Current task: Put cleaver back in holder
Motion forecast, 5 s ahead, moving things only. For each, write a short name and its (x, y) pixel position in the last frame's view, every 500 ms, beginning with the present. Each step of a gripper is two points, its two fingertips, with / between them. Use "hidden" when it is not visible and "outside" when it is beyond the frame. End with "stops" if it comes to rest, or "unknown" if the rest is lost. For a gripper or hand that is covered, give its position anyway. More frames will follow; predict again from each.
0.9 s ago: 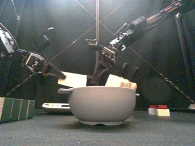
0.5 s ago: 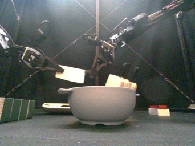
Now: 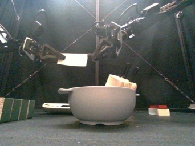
cleaver with black handle: (77, 59) (92, 57) (108, 55) (122, 52) (129, 52) (132, 55) (134, 60) (134, 61) (133, 61) (130, 63) (128, 65)
left gripper: (65, 58)/(64, 58) (63, 55)/(62, 58) (60, 53)/(60, 57) (59, 52)/(59, 57) (59, 52)/(59, 58) (59, 53)/(59, 58) (59, 54)/(59, 59) (59, 54)/(58, 60) stops
right gripper: (93, 58)/(95, 59) (106, 53)/(109, 54) (120, 48)/(122, 49) (133, 42)/(136, 43) (139, 39)/(142, 41) (142, 41)/(145, 43) (144, 45)/(147, 47) (144, 45)/(147, 47) (144, 45)/(147, 46) (140, 46)/(143, 48) (136, 48)/(139, 50)

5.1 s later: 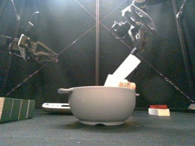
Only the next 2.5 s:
cleaver with black handle: (127, 66) (126, 66) (124, 66) (120, 66) (117, 67) (113, 72)
wooden knife block: (116, 92) (115, 93) (115, 93) (112, 93) (110, 93) (110, 93)
right gripper: (136, 49)/(139, 51) (134, 50)/(137, 51) (131, 48)/(134, 50) (127, 49)/(130, 51) (123, 50)/(126, 52) (117, 55)/(120, 56)

